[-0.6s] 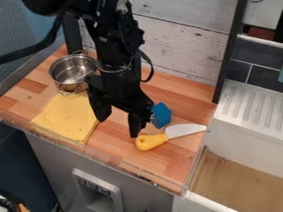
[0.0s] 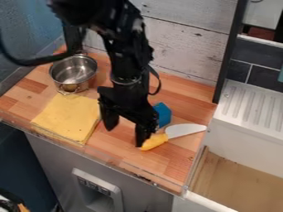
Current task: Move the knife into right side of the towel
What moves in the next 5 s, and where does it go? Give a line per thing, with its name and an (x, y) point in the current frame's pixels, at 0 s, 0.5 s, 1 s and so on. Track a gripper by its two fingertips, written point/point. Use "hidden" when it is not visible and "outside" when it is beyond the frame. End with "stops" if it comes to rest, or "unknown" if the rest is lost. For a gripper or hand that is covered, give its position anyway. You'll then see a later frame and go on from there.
toy knife with yellow handle: (169, 135) (170, 135) (170, 134) (170, 133) (169, 132) (161, 132) (147, 133) (134, 119) (120, 99) (107, 93) (109, 95)
blue block: (161, 115) hidden hidden hidden hidden hidden (154, 108) (139, 97) (122, 84) (108, 75) (103, 72)
black robot gripper: (110, 128)/(139, 145) (123, 134)/(148, 150) (136, 139)/(156, 154) (141, 143)/(159, 157) (141, 147)/(158, 158) (134, 147)/(153, 156) (124, 147)/(142, 154) (113, 134)/(131, 139) (100, 113)/(119, 116) (89, 106)/(107, 109) (91, 109)/(110, 111)

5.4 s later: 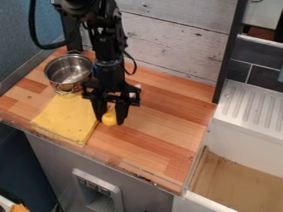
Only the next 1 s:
toy knife with yellow handle: (121, 106) (125, 121) (122, 123)
black robot gripper: (101, 120)/(120, 123) (104, 134)/(123, 140) (99, 138)/(122, 145)

